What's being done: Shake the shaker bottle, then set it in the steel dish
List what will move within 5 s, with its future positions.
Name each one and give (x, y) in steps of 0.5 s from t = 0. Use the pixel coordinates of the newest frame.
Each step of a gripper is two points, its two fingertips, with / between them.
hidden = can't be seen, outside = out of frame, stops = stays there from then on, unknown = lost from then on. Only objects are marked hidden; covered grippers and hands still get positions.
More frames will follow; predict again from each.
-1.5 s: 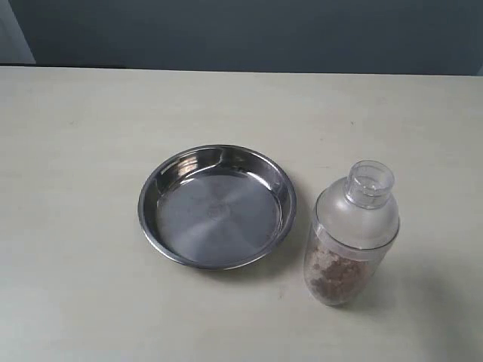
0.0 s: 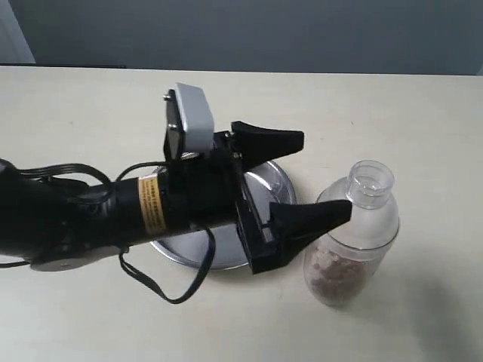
clear plastic shaker bottle: (351, 235) (351, 235) (352, 228) (356, 232) (367, 237) (377, 241) (378, 241) (376, 236) (375, 223) (235, 95) (197, 98)
robot's left gripper: (310, 141)/(355, 207) (352, 147)/(396, 217) (350, 186)/(389, 249) (358, 215)/(395, 280) (367, 217)/(405, 281) (388, 220)/(429, 287) (384, 225)/(420, 280) (386, 230)/(420, 286) (380, 221)/(419, 272) (258, 31)/(316, 72) (227, 111)/(278, 147)

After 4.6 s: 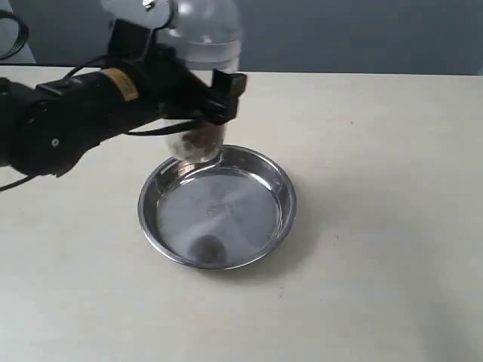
clear plastic shaker bottle: (201, 63) (196, 107) (218, 119) (216, 75) (199, 92) (198, 76) (202, 45) (210, 89) (212, 124) (214, 105) (205, 95)
robot's left gripper: (190, 64)/(247, 82) (197, 109)/(251, 126) (181, 110)/(235, 126) (201, 9)/(268, 36) (188, 51)/(250, 73) (184, 95)/(242, 115) (199, 138)/(252, 163) (205, 114)/(259, 142) (206, 72)/(266, 105) (198, 54)/(259, 80) (200, 159)/(250, 189)

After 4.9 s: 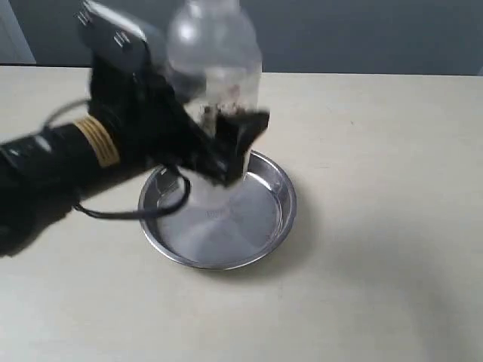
clear plastic shaker bottle: (214, 90) (198, 126) (220, 162) (218, 141) (202, 84) (209, 116) (209, 76) (195, 125) (200, 126) (217, 140) (234, 153)
robot's left gripper: (212, 86)/(269, 117) (201, 125)/(253, 161) (184, 137)/(239, 151) (194, 134)/(246, 161) (203, 39)/(265, 68) (214, 44)/(273, 77) (190, 72)/(247, 94) (207, 128)/(258, 160) (234, 131)/(280, 176) (201, 132)/(251, 160) (231, 141)/(273, 186)

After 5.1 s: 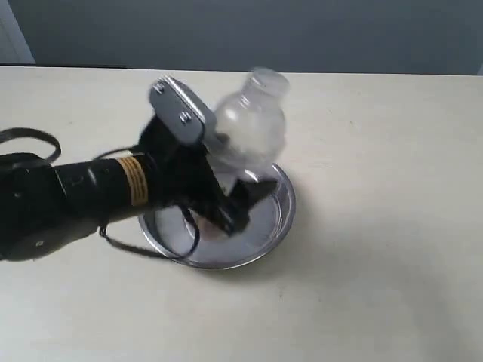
clear plastic shaker bottle: (237, 156) (227, 26) (210, 29) (203, 77) (210, 139) (216, 174) (223, 177) (227, 180) (225, 183) (222, 185) (220, 187)
robot's left gripper: (227, 135)/(273, 175) (199, 152)/(248, 178) (205, 121)/(256, 155) (204, 110)/(256, 143) (205, 114)/(255, 150) (214, 158)/(258, 185) (220, 161)/(264, 190) (219, 155)/(271, 190) (218, 126)/(273, 167) (201, 86)/(264, 131) (109, 34)/(110, 35)

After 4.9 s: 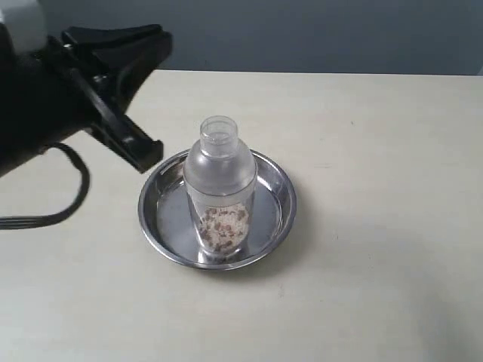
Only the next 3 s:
robot's left gripper: (161, 26)/(169, 32) (38, 115)/(38, 116) outside outside stops

